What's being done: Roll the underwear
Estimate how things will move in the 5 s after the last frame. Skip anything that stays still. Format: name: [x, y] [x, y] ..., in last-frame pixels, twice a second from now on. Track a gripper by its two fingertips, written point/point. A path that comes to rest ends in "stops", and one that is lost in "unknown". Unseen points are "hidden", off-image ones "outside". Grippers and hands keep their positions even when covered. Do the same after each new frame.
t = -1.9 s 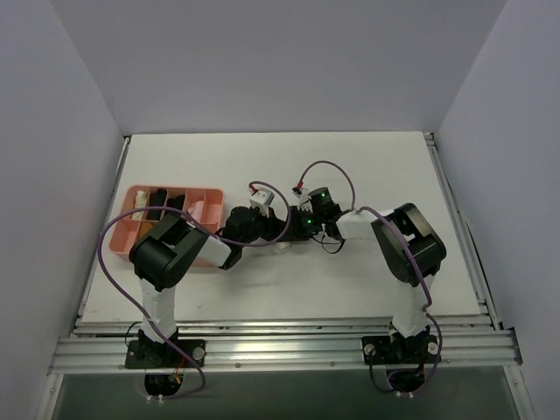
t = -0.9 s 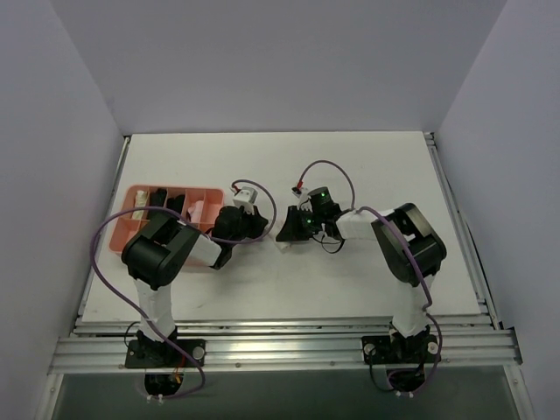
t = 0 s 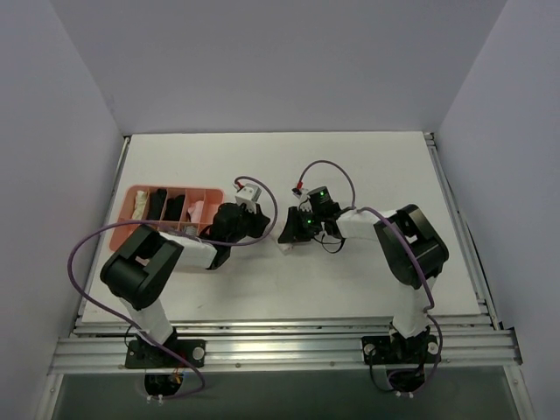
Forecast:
robot's left gripper: [268, 218]/[270, 219] [271, 228]/[272, 228] [270, 228]/[272, 228] [276, 226]/[277, 227] [283, 226]/[283, 227] [282, 228]/[282, 228] [283, 229]/[284, 230] [281, 230]/[282, 231] [284, 231]/[285, 231] stops
robot's right gripper: [280, 244]/[281, 244] [281, 244]/[283, 244] [284, 245]/[285, 244] [283, 245]/[284, 245] [283, 245]/[284, 245] [286, 243]/[290, 243] [290, 241]/[298, 240] [292, 243]/[295, 243] [281, 248]/[283, 248] [279, 248]/[283, 248] [284, 246]/[291, 246]

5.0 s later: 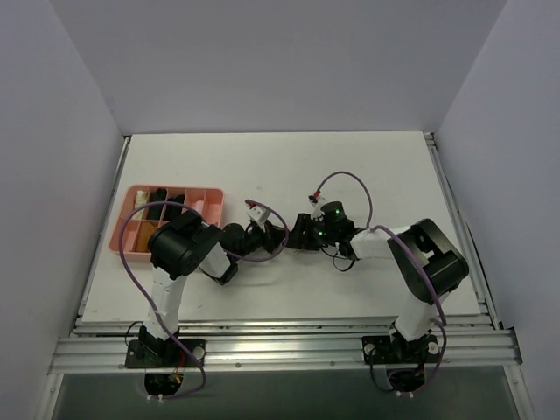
white underwear: [288, 241] [288, 241] [288, 241] [288, 241] [287, 240] [279, 230] [246, 214] [216, 219] [198, 229] stops
robot's left gripper: [288, 231]/[289, 232] [289, 230]/[290, 231] [290, 230]/[290, 231] [289, 230]/[290, 231] [283, 218]/[285, 220] [233, 180]/[238, 182] [194, 210]/[202, 211] [175, 213]/[184, 213] [168, 215]/[178, 215] [166, 216]/[178, 214] [177, 222]/[179, 221]
robot's right gripper: [284, 246]/[291, 246] [293, 245]/[302, 245] [291, 242]/[299, 242] [283, 246]/[288, 246] [284, 247]/[285, 247] [283, 244]/[284, 244] [251, 208]/[253, 208] [201, 238]/[203, 238] [203, 240]/[205, 240] stops

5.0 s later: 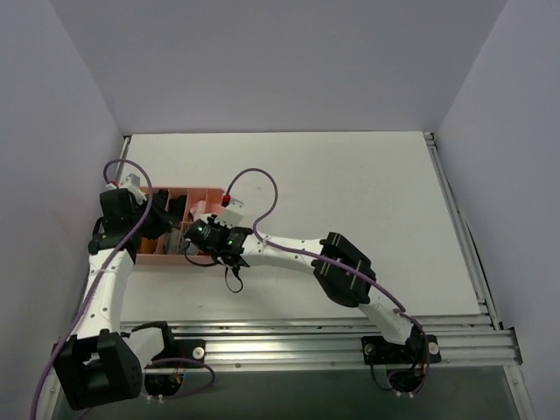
white underwear: [198, 231] [201, 231] [204, 230] [207, 231] [209, 233] [214, 234] [217, 234] [219, 235] stops
robot's left gripper: [177, 221]/[179, 220] [201, 228]/[202, 227] [208, 229]/[209, 229] [209, 229]/[210, 229] [213, 229]/[214, 229] [217, 235]/[217, 234] [211, 234]/[212, 234] [212, 218]/[213, 218] [218, 236]/[219, 235] [219, 234]/[220, 234] [212, 214]/[214, 214]
robot's right gripper: [204, 241]/[206, 241] [204, 240]/[206, 241] [205, 240]/[207, 241] [206, 240]/[214, 242] [210, 241]/[219, 242] [223, 242]/[224, 242] [240, 231]/[240, 231] [244, 229]/[244, 229] [253, 227]/[253, 227] [255, 229]/[255, 229] [258, 225]/[259, 225]

